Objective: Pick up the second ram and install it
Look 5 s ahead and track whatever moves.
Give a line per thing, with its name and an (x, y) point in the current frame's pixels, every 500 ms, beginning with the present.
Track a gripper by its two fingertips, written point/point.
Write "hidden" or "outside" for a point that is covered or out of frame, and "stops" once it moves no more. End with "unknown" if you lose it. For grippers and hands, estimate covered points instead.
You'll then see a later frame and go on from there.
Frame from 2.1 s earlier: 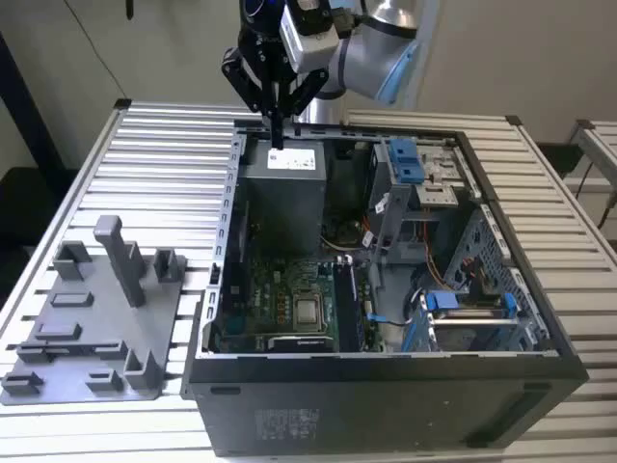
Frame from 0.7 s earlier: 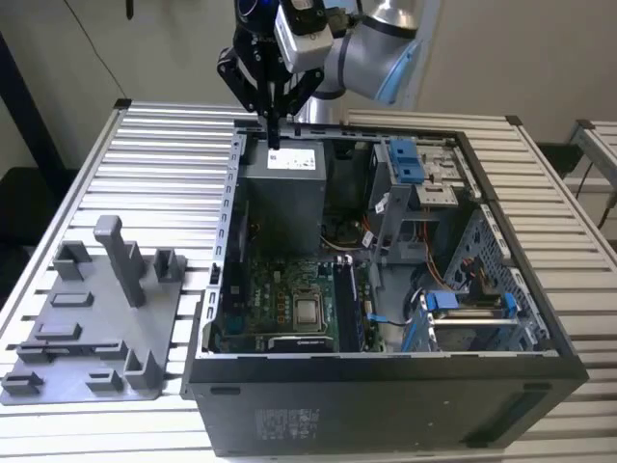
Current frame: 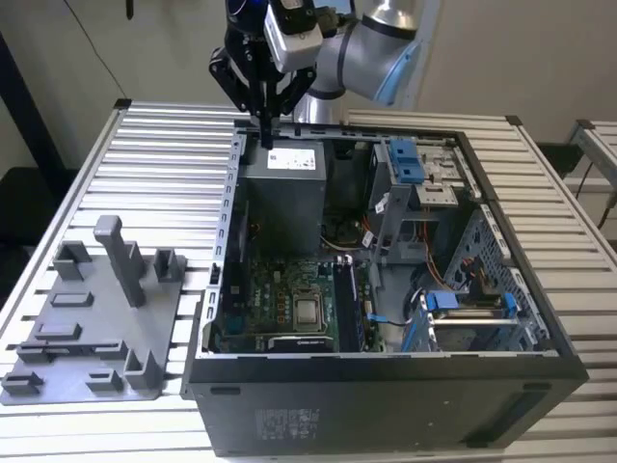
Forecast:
gripper: (254, 168)/(254, 168) (249, 168)/(248, 168) (243, 168)/(243, 168) (238, 168)/(238, 168) (234, 168)/(234, 168) (231, 169)/(230, 169) (227, 169)/(227, 169) (223, 169)/(222, 169) (218, 169)/(218, 169) (214, 169)/(214, 169) (208, 170)/(208, 170)

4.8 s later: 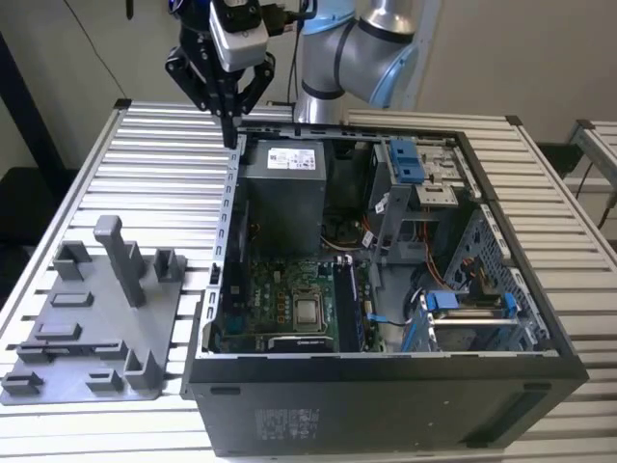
gripper: (211, 170)/(210, 170) (205, 170)/(205, 170) (200, 170)/(200, 170) (195, 170)/(195, 170) (191, 170)/(190, 170) (186, 171)/(185, 171) (181, 171)/(180, 171) (174, 171)/(174, 171) (167, 172)/(167, 172) (161, 172)/(161, 172) (156, 172)/(155, 172)

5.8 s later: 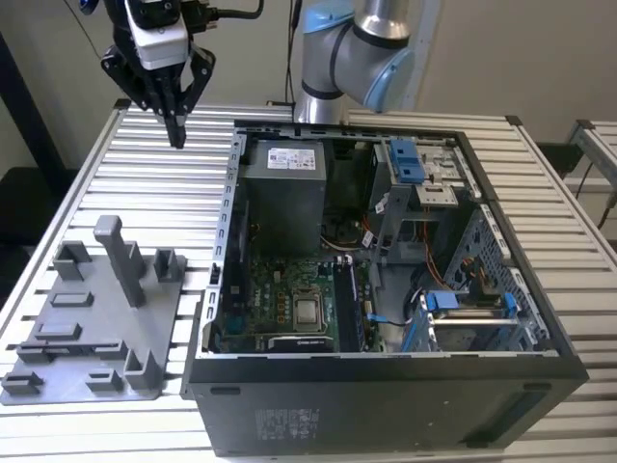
gripper: (147, 172)/(146, 172) (141, 173)/(140, 173) (129, 173)/(128, 173) (116, 174)/(116, 174) (105, 174)/(105, 174) (98, 175)/(98, 175) (90, 175)/(90, 175) (82, 175)/(81, 175) (68, 176)/(68, 176) (50, 176)/(49, 176) (29, 178)/(29, 178)

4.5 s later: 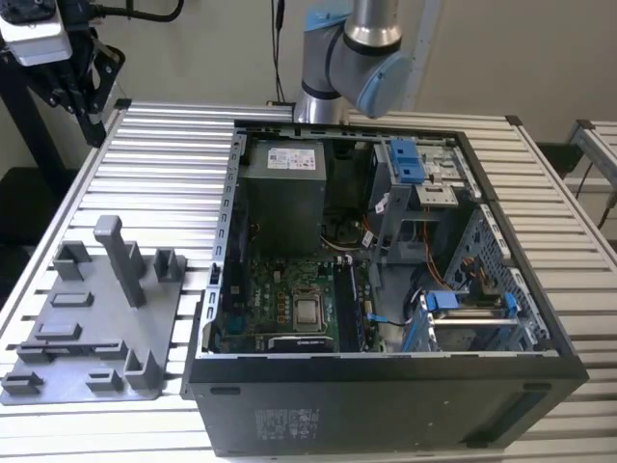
gripper: (50, 176)/(49, 176) (29, 178)/(29, 178) (11, 180)/(10, 180) (1, 182)/(0, 182) outside outside outside outside outside outside outside

